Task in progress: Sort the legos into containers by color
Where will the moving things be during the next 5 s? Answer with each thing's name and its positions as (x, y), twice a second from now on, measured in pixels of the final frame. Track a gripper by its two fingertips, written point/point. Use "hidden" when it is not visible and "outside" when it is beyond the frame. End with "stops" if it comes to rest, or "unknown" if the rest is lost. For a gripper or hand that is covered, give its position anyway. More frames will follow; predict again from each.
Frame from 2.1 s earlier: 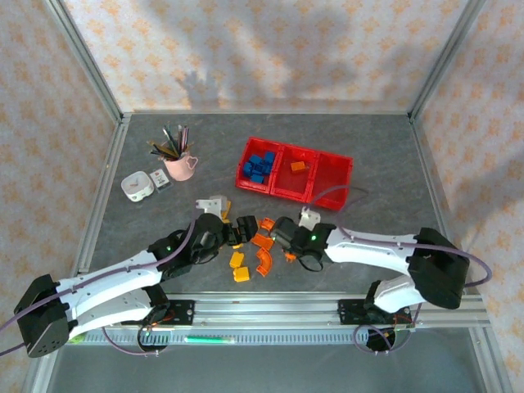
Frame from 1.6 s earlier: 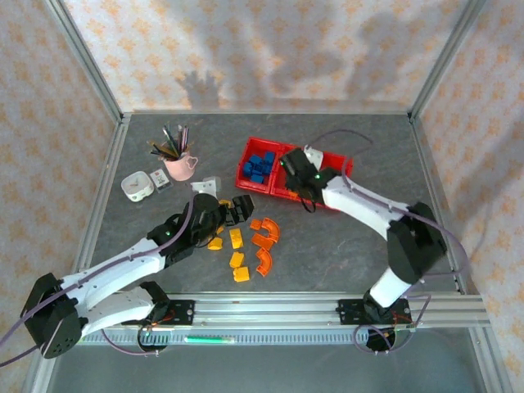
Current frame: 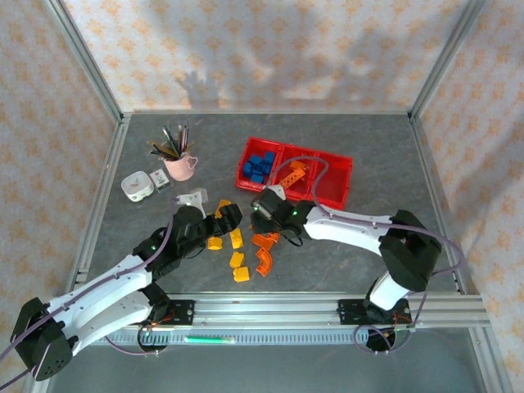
curved orange lego: (271, 228) (271, 228) (269, 228) (269, 227) (270, 227) (271, 224) (275, 213) (284, 179) hidden hidden (286, 169)
robot's left gripper: (215, 214)/(238, 208) (214, 216)/(236, 208) (214, 216)/(236, 208) (214, 216)/(236, 208) (213, 216)/(236, 209) (213, 216)/(236, 209) (215, 214)/(239, 207) (229, 204)/(253, 198) (229, 198)/(253, 193) (214, 209)/(237, 203) (201, 217)/(225, 209)
robot's right gripper: (259, 221)/(282, 216) (266, 226)/(285, 222) (264, 224)/(282, 221) (261, 227)/(279, 223) (264, 227)/(279, 224) (269, 226)/(278, 224) (273, 208)/(281, 207) (288, 165)/(298, 166) (281, 168)/(300, 169) (257, 207)/(279, 204) (246, 225)/(267, 222)

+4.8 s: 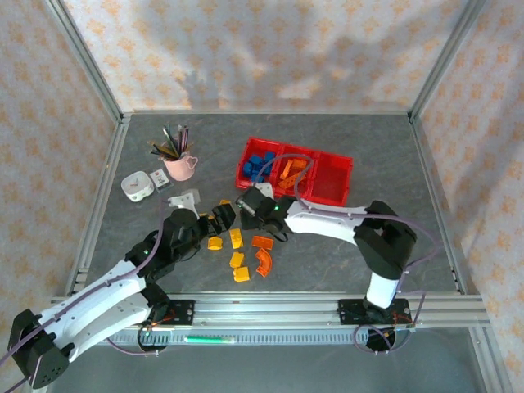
small square orange lego: hidden hidden hidden hidden (286, 179) hidden hidden hidden (295, 171) stops
robot's left gripper: (207, 214)/(231, 207) (198, 218)/(221, 209) (197, 220)/(220, 210) (203, 217)/(227, 209) (222, 207)/(246, 201) (229, 201)/(253, 195) (222, 199)/(245, 194) (207, 213)/(230, 206) (202, 217)/(225, 209) stops
robot's right gripper: (249, 217)/(272, 214) (245, 223)/(263, 221) (251, 223)/(261, 222) (257, 209)/(266, 208) (287, 168)/(296, 170) (284, 164)/(300, 166) (267, 186)/(286, 185) (255, 229)/(276, 221) (252, 244)/(274, 233) (257, 240)/(279, 231) (264, 233)/(279, 229)

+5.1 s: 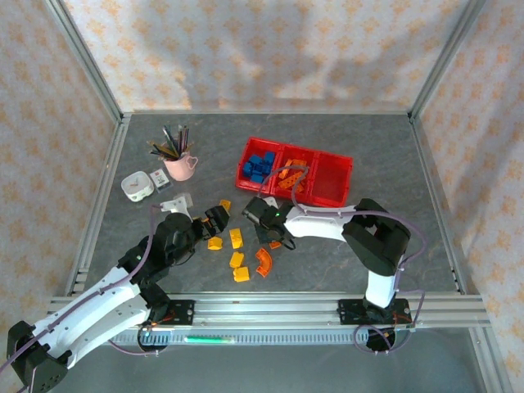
rectangular orange lego: (271, 241) (272, 240) (287, 189) hidden hidden hidden (298, 169) stops
curved orange lego: (264, 262) (264, 262) (264, 262) (264, 262) (264, 262) (263, 263) (262, 264) (261, 265) (259, 266) (261, 258) (264, 246)
robot's left gripper: (201, 218)/(223, 209) (202, 219)/(225, 210) (212, 213)/(236, 205) (225, 201)/(249, 195) (217, 204)/(240, 198) (208, 214)/(230, 209) (204, 222)/(228, 217) stops
robot's right gripper: (265, 233)/(277, 229) (268, 231)/(276, 229) (284, 178)/(293, 178) (288, 155)/(302, 157) (273, 177)/(292, 177) (250, 229)/(273, 223) (258, 253)/(279, 247) (253, 254)/(272, 248) (252, 262)/(271, 255) (255, 255)/(271, 250) (260, 253)/(271, 250)

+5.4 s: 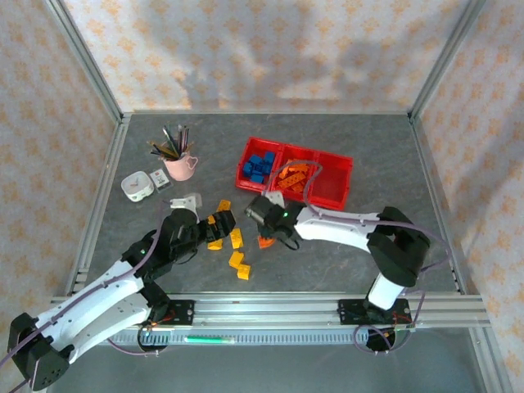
curved orange lego: (267, 237) (282, 188) (288, 181) stops
rounded yellow lego: (223, 209) (223, 209) (223, 209) (223, 209) (222, 209) (221, 210) (222, 210) (244, 205) (297, 191) (324, 183) (320, 182)
robot's left gripper: (207, 221)/(231, 215) (221, 204)/(246, 199) (224, 200)/(248, 196) (206, 208)/(231, 203) (189, 218)/(213, 209) (181, 222)/(206, 212) (181, 222)/(205, 212) (184, 222)/(208, 213) (208, 217)/(232, 211) (239, 211)/(263, 209) (241, 208)/(265, 207)
robot's right gripper: (267, 227)/(277, 225) (286, 163)/(295, 164) (285, 159)/(301, 160) (257, 195)/(277, 193) (227, 203)/(249, 203) (215, 206)/(234, 205) (221, 206)/(233, 206) (231, 205)/(239, 204) (293, 182)/(301, 184) (328, 176)/(335, 178) (322, 168)/(335, 173)

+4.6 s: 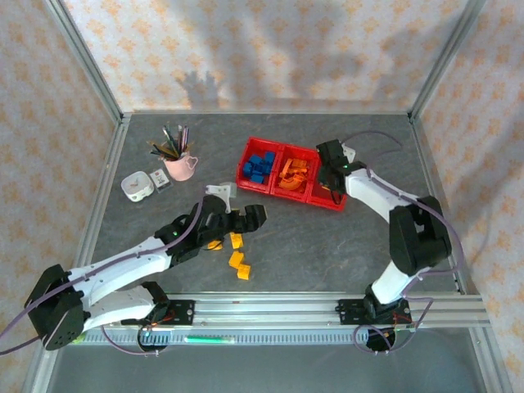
rounded yellow lego: (236, 238) (236, 238) (236, 238) (236, 238) (236, 239) (236, 239) (241, 233) (292, 193) (326, 180) (334, 185) hidden
robot's left gripper: (240, 211)/(263, 209) (241, 208)/(265, 207) (221, 207)/(245, 203) (193, 221)/(217, 212) (179, 229)/(203, 217) (177, 231)/(201, 220) (181, 228)/(205, 216) (213, 211)/(238, 205) (239, 199)/(264, 196) (241, 197)/(265, 194) (221, 195)/(245, 191)
robot's right gripper: (328, 176)/(335, 179) (322, 168)/(335, 173) (275, 188)/(293, 188) (233, 227)/(253, 220) (225, 233)/(243, 228) (231, 235)/(242, 232) (238, 227)/(245, 225) (295, 184)/(302, 185) (326, 172)/(333, 174) (324, 167)/(338, 172) (285, 178)/(303, 179)

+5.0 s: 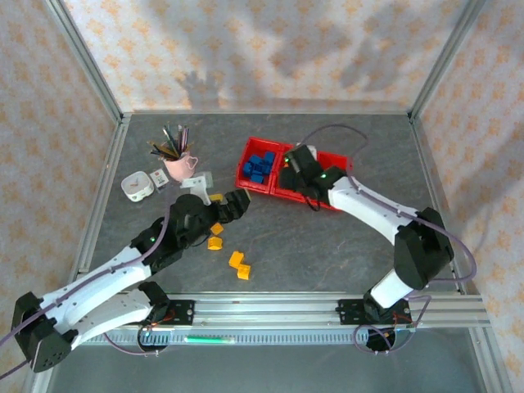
rectangular yellow lego: (215, 227) (215, 227) (215, 227) hidden hidden hidden hidden hidden (327, 181) stops
robot's left gripper: (222, 195)/(246, 191) (193, 214)/(217, 206) (174, 224)/(196, 211) (165, 227)/(186, 212) (164, 227)/(186, 212) (170, 225)/(192, 211) (203, 214)/(227, 206) (234, 205)/(259, 202) (237, 201)/(261, 200) (226, 198)/(250, 195) (197, 213)/(222, 205)
robot's right gripper: (286, 177)/(304, 178) (236, 214)/(256, 210) (209, 224)/(230, 217) (207, 227)/(226, 219) (215, 224)/(224, 220) (225, 221)/(233, 218) (287, 193)/(296, 194) (330, 174)/(338, 176) (325, 168)/(339, 173) (295, 173)/(313, 176) (240, 211)/(260, 207)

